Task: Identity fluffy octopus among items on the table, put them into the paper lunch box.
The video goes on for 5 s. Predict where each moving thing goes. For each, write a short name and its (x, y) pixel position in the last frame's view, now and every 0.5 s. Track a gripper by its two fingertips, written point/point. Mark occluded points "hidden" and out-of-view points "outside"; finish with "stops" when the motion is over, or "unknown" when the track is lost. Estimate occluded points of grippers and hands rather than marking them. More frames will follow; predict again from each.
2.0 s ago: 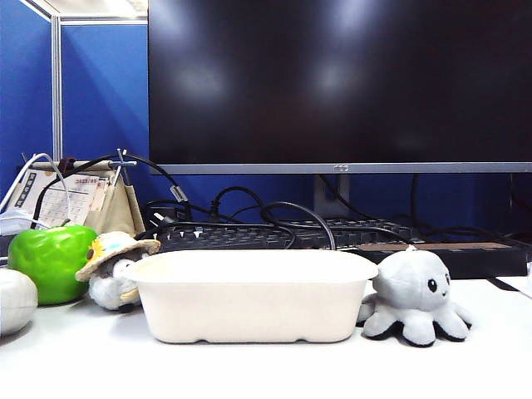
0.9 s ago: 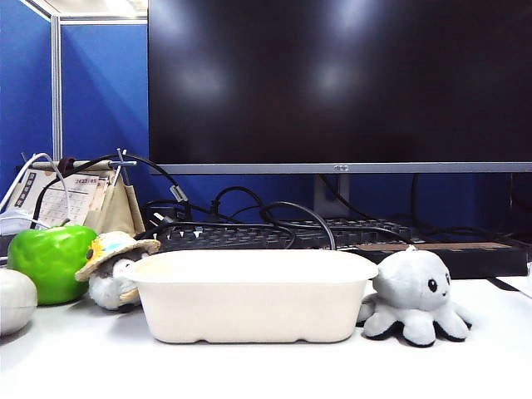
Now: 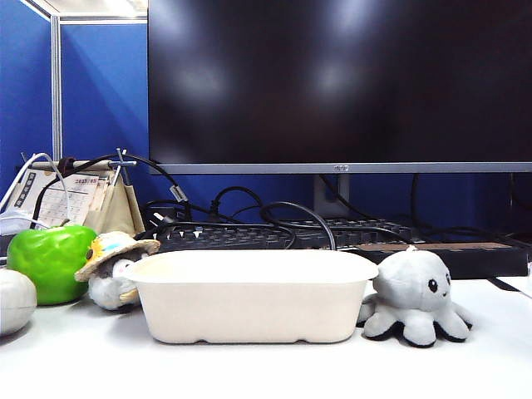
robot's left gripper: outside outside (34, 38)/(36, 35) (56, 78)/(58, 76) (52, 82)/(54, 80) stops
robot's right gripper: outside outside outside (526, 108)/outside (488, 181)/(514, 197) (447, 175)/(475, 195) (424, 221)/(481, 257) (404, 236)/(460, 276) (380, 224)/(445, 272) (382, 253)/(450, 301) (387, 257)/(443, 297)

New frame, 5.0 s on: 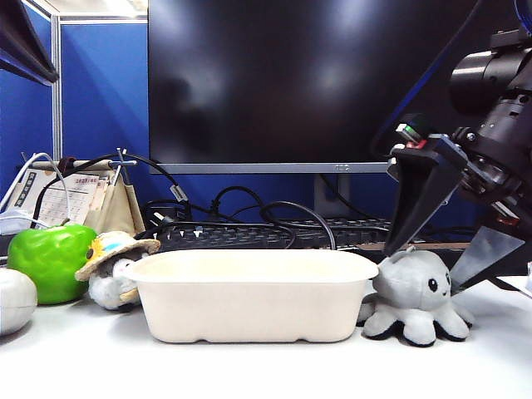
grey plush octopus: (415, 297) (413, 302) (412, 301) (411, 299) (380, 229) (398, 231) (402, 233) (370, 177) (305, 156) (291, 186) (290, 210)
beige paper lunch box: (252, 295) (247, 295) (246, 295) (246, 295) (236, 282) stops
robot's right gripper: (386, 256)/(443, 297) (397, 287)/(435, 314) (395, 286)/(434, 314) (394, 284)/(433, 311) (361, 206)/(392, 229) (395, 225)/(431, 242) (386, 220)/(421, 237) (359, 149)/(387, 175) (303, 141)/(331, 172) (279, 157)/(308, 187) (278, 196)/(309, 223)

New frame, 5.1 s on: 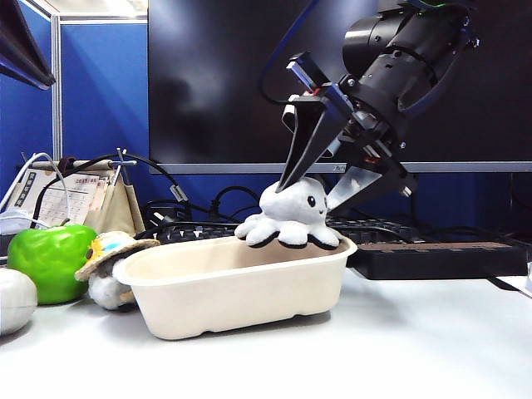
grey plush octopus: (290, 214) (289, 241) (265, 269) (252, 283) stops
beige paper lunch box: (236, 283) (240, 284) (253, 296) (260, 302) stops
robot's left gripper: (47, 87)/(50, 84) (47, 86)/(50, 84) (47, 87)/(50, 84) (47, 87)/(50, 84) (47, 87)/(50, 84) (49, 85)/(52, 83) (51, 83)/(51, 83) (40, 41)/(40, 41) outside outside outside
robot's right gripper: (278, 196)/(309, 224) (279, 220)/(313, 248) (247, 231)/(287, 263) (249, 234)/(295, 268) (259, 179)/(300, 212) (315, 93)/(334, 111) (431, 68)/(431, 68) outside outside outside outside

